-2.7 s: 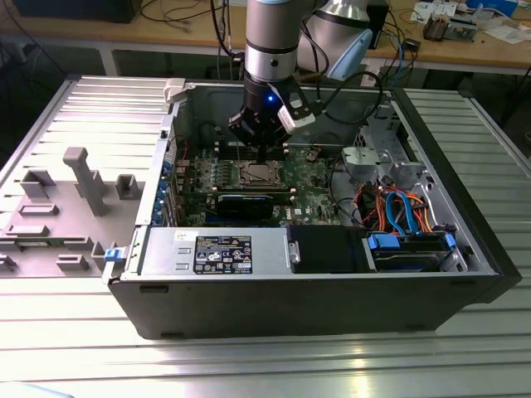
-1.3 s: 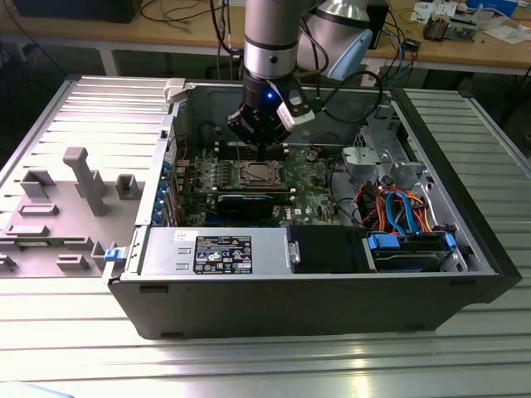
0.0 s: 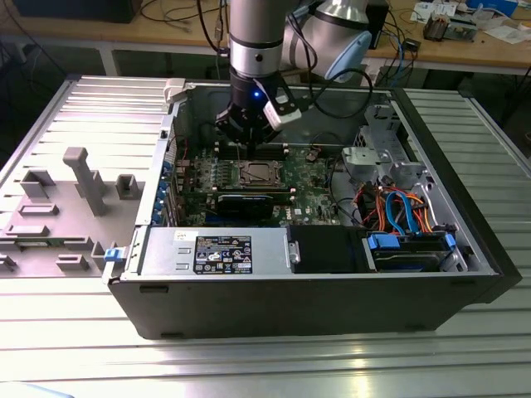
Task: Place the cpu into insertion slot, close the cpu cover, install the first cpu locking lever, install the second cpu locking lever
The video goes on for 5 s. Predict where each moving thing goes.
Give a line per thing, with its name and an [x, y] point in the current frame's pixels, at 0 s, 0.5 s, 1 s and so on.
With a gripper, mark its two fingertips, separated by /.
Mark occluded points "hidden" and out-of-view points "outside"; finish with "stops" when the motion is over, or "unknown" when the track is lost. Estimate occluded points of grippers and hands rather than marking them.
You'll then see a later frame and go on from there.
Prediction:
gripper: [252, 159]/[252, 159] [250, 158]/[250, 158] [250, 157]/[250, 157] [250, 157]/[250, 157] [250, 156]/[250, 156] [250, 155]/[250, 155] [250, 155]/[249, 155] [249, 153]/[249, 153] [245, 151]/[244, 151] [240, 149]/[240, 149] [235, 147]/[234, 147]

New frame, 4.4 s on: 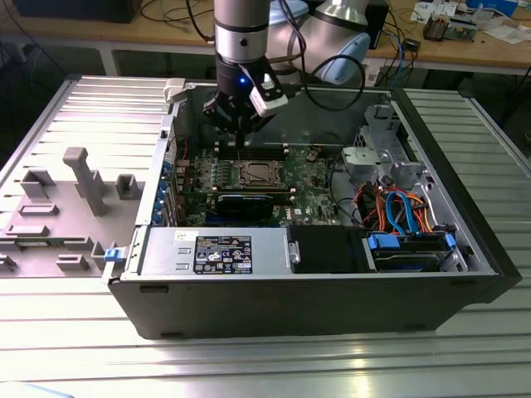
metal cpu locking lever: [238, 152] [238, 152] [238, 152] [238, 152] [238, 152] [238, 152] [243, 152] [247, 152] [252, 152] stops
gripper: [241, 149]/[240, 149] [236, 147]/[236, 147] [231, 144]/[230, 144] [231, 140]/[231, 140] [231, 139]/[231, 139] [233, 139]/[233, 139] [237, 140]/[236, 140] [239, 140]/[239, 140] [241, 141]/[240, 141] [241, 143]/[241, 143] [242, 148]/[242, 148]

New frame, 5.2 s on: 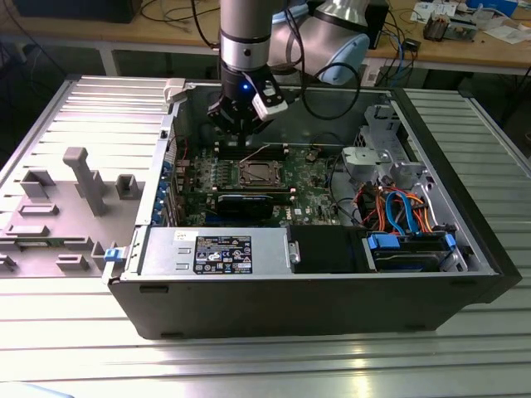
metal cpu locking lever: [255, 153] [255, 153] [255, 153] [256, 155] [257, 156] [257, 158] [258, 159] stops
gripper: [242, 149]/[242, 149] [242, 152]/[242, 152] [243, 156]/[243, 156] [244, 158]/[244, 158] [248, 159]/[248, 159] [252, 160]/[251, 160] [257, 161]/[257, 161] [260, 162]/[260, 162] [263, 162]/[263, 162] [267, 162]/[267, 162] [270, 162]/[270, 162]

